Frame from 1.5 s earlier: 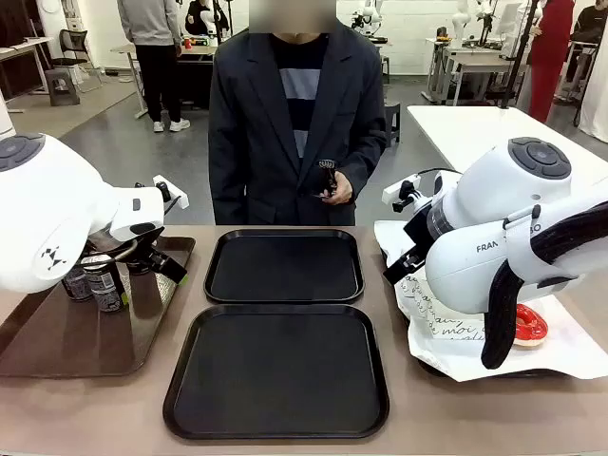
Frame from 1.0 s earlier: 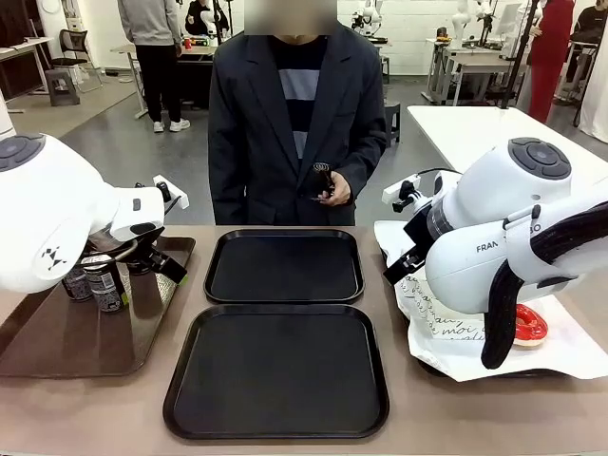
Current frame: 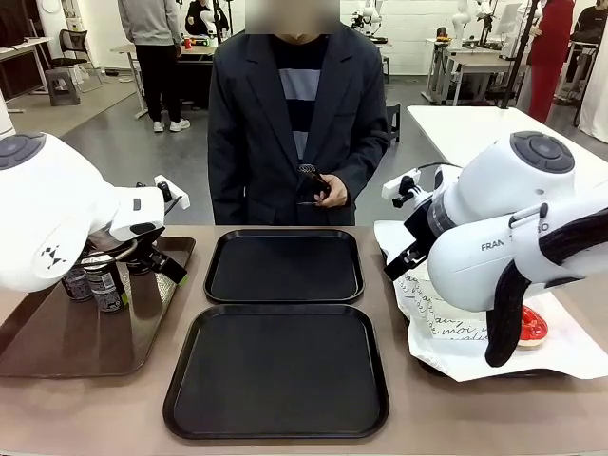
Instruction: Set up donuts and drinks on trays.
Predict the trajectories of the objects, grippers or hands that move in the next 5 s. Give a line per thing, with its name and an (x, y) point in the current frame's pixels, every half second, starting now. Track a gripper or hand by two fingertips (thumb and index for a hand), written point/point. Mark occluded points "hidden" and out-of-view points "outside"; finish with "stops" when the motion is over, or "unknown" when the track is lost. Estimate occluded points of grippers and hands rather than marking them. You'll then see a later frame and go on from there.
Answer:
chocolate glazed donut: hidden hidden hidden (479, 257) (479, 257) (479, 257) (478, 257) (477, 256) (476, 256) (471, 220) (466, 184)
hand on the right: (321, 177)/(315, 202) (321, 176)/(316, 201) (320, 175)/(316, 200) (320, 175)/(316, 199) (324, 175)/(320, 199) (398, 177)/(401, 197) (449, 185)/(459, 201) (473, 198)/(487, 210) (497, 210)/(515, 219) (467, 195)/(480, 208) (438, 181)/(446, 197)
robot's left gripper: (182, 281)/(152, 260) (132, 285)/(107, 257) (111, 287)/(88, 259) (50, 223)/(39, 231) outside outside outside outside stops
robot's right gripper: (421, 255)/(389, 276) (471, 268)/(438, 297) (523, 282)/(488, 316) (606, 281)/(568, 274) outside outside outside outside stops

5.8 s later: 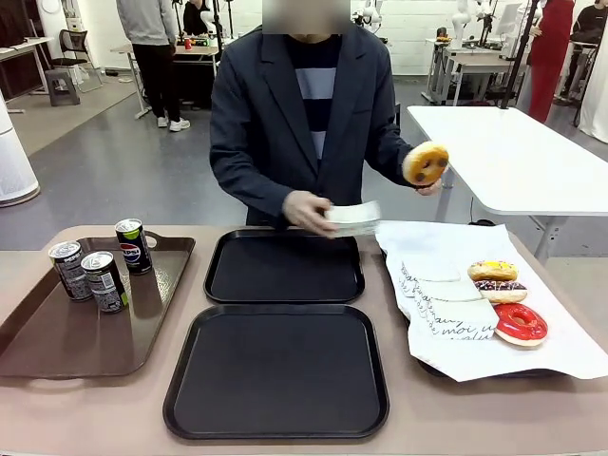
chocolate glazed donut: (426, 163) (323, 184) (280, 204) (305, 277) (339, 370) (337, 384) stops
white paper box with script: (352, 219) (288, 220) (280, 222) (305, 292) (336, 384) (333, 393) stops
black Pepsi can: (105, 281) (105, 281) (105, 281) (105, 281) (105, 281) (105, 281) (105, 281) (105, 281) (101, 280) (86, 276) (38, 251)
hand on the left: (331, 204)/(337, 228) (272, 200)/(271, 217) (261, 201)/(260, 215) (281, 265)/(281, 285) (306, 344)/(306, 372) (297, 328)/(289, 357) outside outside outside outside outside
hand on the right: (421, 182)/(419, 192) (369, 181)/(367, 197) (350, 184)/(351, 202) (361, 178)/(362, 197) (369, 171)/(370, 189) (362, 173)/(365, 192) (355, 175)/(359, 196) (347, 178)/(353, 201) (352, 181)/(362, 204) (409, 184)/(427, 203) (495, 206)/(523, 219)
robot's left gripper: outside (47, 244)/outside (57, 242)/(9, 244) (69, 241)/(20, 243) (119, 250)/(69, 253) (125, 260)/(75, 267) (125, 261)/(76, 269) (126, 269)/(82, 276) (120, 271)/(92, 275) (114, 268)/(83, 272) (52, 234)/(13, 232)

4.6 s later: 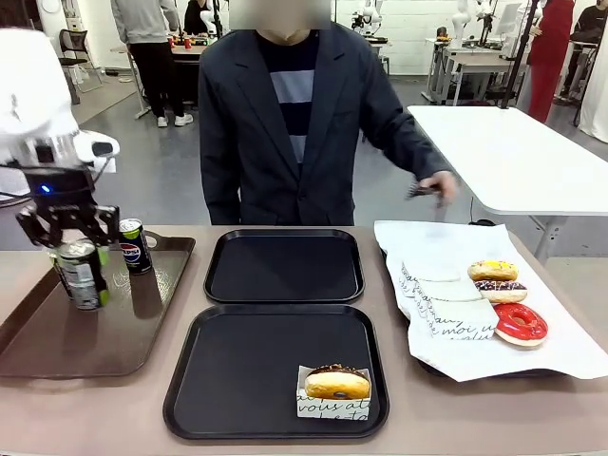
yellow iced donut: (492, 272) (492, 272) (491, 272) (499, 239) (454, 210) (447, 203) (443, 195) (438, 189) (433, 181) (366, 178) (315, 185)
white paper box with script: (431, 281) (431, 281) (431, 281) (431, 281) (431, 281) (431, 281) (431, 281) (431, 281) (388, 233) (323, 223) (286, 218)
black Pepsi can: (83, 275) (27, 245) (31, 254) (130, 254) (245, 301) (263, 300) (257, 320) stops
hand on the left: outside outside outside outside outside outside (381, 241)/(393, 243) (403, 267)/(412, 284) (365, 218)/(367, 237) (306, 205)/(304, 223) (270, 198)/(266, 215)
hand on the right: (421, 184)/(440, 202) (514, 211)/(543, 223) (520, 226)/(543, 237) (507, 210)/(527, 216) (438, 197)/(454, 207) (428, 195)/(443, 204) (425, 189)/(438, 199) (420, 187)/(433, 195) (417, 179)/(428, 189) (384, 182)/(390, 197) (360, 186)/(362, 202)
robot's left gripper: (105, 264)/(72, 266) (47, 231)/(8, 229) (55, 240)/(17, 237) (143, 240)/(113, 239) (265, 299)/(240, 287) (280, 293)/(258, 280) (271, 319)/(251, 303) (272, 317)/(245, 295) (262, 298)/(226, 273) (211, 262)/(167, 239) (164, 280)/(118, 258)

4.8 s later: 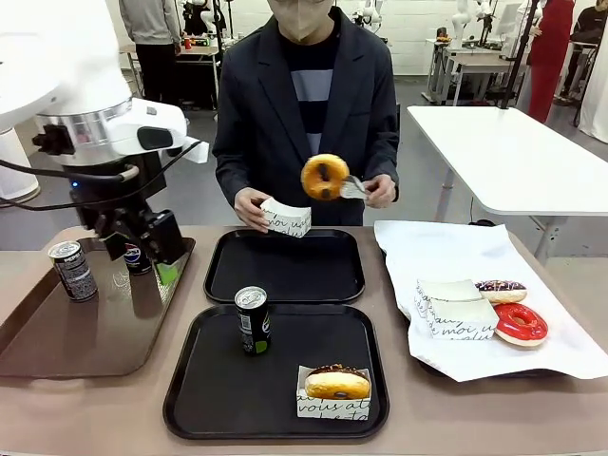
yellow iced donut: (325, 177) (301, 196) (292, 216) (305, 237) (318, 257) (326, 270) stops
white paper box with script: (285, 218) (286, 219) (292, 227) (306, 247) (319, 267) (327, 278) stops
hand on the left: (271, 198)/(266, 215) (270, 199)/(265, 215) (273, 208)/(269, 223) (284, 228)/(278, 242) (295, 248)/(288, 262) (301, 259)/(294, 274) outside outside outside outside outside
hand on the right: (364, 184)/(367, 201) (354, 189)/(356, 203) (351, 190)/(352, 203) (358, 187)/(358, 203) (364, 183)/(364, 203) (359, 180)/(359, 203) (339, 180)/(337, 206) (326, 182)/(325, 207) (344, 187)/(344, 209) (418, 204)/(433, 222) (483, 227)/(506, 241)
robot's left gripper: (169, 278)/(124, 256) (168, 279)/(122, 256) (135, 253)/(87, 240) (19, 200)/outside (25, 205)/outside (29, 209)/outside (69, 231)/(19, 234) (88, 244)/(41, 246) (94, 253)/(47, 255) (94, 260)/(48, 262) (78, 265)/(68, 265)

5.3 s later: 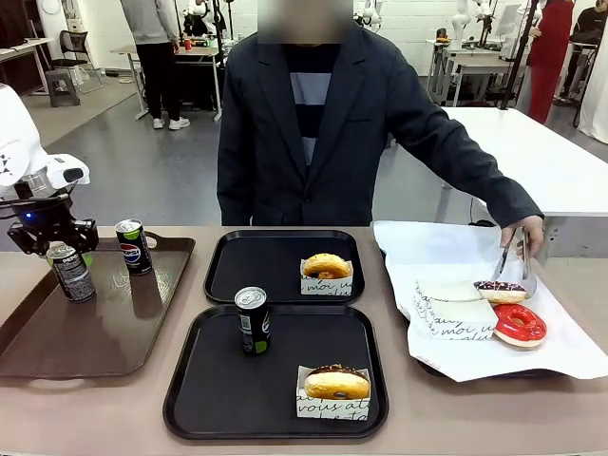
chocolate donut with sprinkles: (501, 292) (498, 293) (494, 290) (491, 270) (472, 216) (442, 200) (439, 189) (432, 191) (405, 189) (313, 181) (287, 198)
white paper box with script: (447, 299) (445, 299) (443, 300) (443, 300) (443, 300) (443, 300) (439, 294) (419, 263) (300, 229) (289, 218) (288, 216)
black Pepsi can: (71, 272) (67, 269) (46, 240) (39, 232) (59, 233) (144, 239) (197, 252) (204, 265) (167, 264) (91, 275) (92, 278)
hand on the left: outside outside outside outside (280, 203)/(278, 213) (356, 234)/(353, 247) (413, 271)/(418, 294) (409, 246)/(402, 261) (282, 210)/(279, 227) (276, 202)/(271, 217) (268, 200)/(269, 215)
hand on the right: (503, 245)/(523, 256) (504, 246)/(526, 255) (498, 245)/(517, 253) (487, 231)/(506, 240) (456, 201)/(471, 208) (427, 192)/(440, 200) (422, 184)/(432, 194) (417, 187)/(427, 198) (409, 186)/(409, 204) (362, 182)/(360, 199) (347, 189)/(346, 200)
robot's left gripper: (75, 266)/(72, 266) (84, 261)/(55, 262) (67, 223)/(36, 219) (60, 222)/(28, 219) (64, 223)/(32, 220) (172, 227)/(148, 221) (211, 249)/(189, 245) (219, 258)/(198, 255) (197, 256)/(174, 252) (112, 270)/(89, 259) (112, 273)/(90, 261)

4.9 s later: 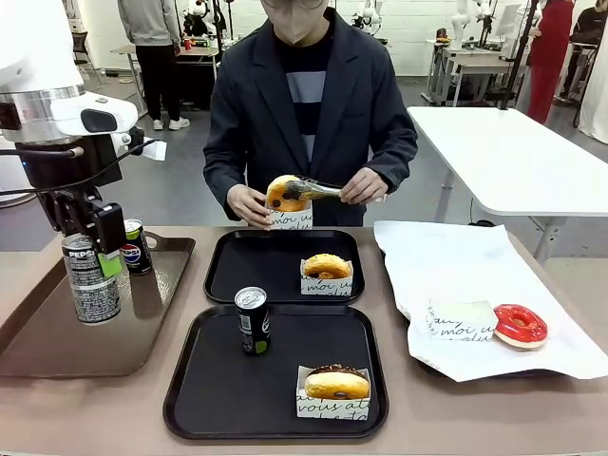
chocolate donut with sprinkles: (288, 195) (285, 211) (317, 224) (324, 237) (324, 237) (324, 237) (324, 237) (324, 237) (324, 237) (324, 237) hidden
white paper box with script: (289, 215) (287, 222) (318, 236) (324, 246) stops
white paper box with script: (462, 320) (462, 320) (462, 320) (462, 320) (462, 320) (462, 320) (462, 320) (462, 320) (462, 320) (457, 309) (439, 262)
black Pepsi can: (91, 278) (93, 278) (160, 250) (197, 254) (196, 256) (203, 252) (219, 243) (182, 250) (127, 267) (107, 277) (105, 278)
hand on the left: (269, 199)/(270, 213) (266, 207)/(267, 222) (298, 223)/(300, 237) (303, 230)/(305, 245) (243, 203)/(237, 210) outside (254, 195)/(253, 206) (297, 193)/(294, 203) (402, 254)/(395, 266) (440, 298)/(447, 321) (424, 266)/(419, 281)
hand on the right: (344, 192)/(343, 200) (359, 179)/(356, 198) (389, 172)/(385, 195) (389, 168)/(384, 192) (371, 174)/(368, 196) (353, 173)/(350, 195) (355, 174)/(353, 197) (373, 172)/(370, 197) (395, 170)/(393, 195) (408, 173)/(406, 196) (419, 182)/(418, 202)
robot's left gripper: (112, 272)/(90, 260) (113, 273)/(91, 261) (178, 245)/(157, 235) (211, 249)/(192, 242) (211, 250)/(192, 243) (216, 247)/(197, 240) (234, 233)/(215, 228) (221, 244)/(204, 237) (118, 274)/(103, 261) stops

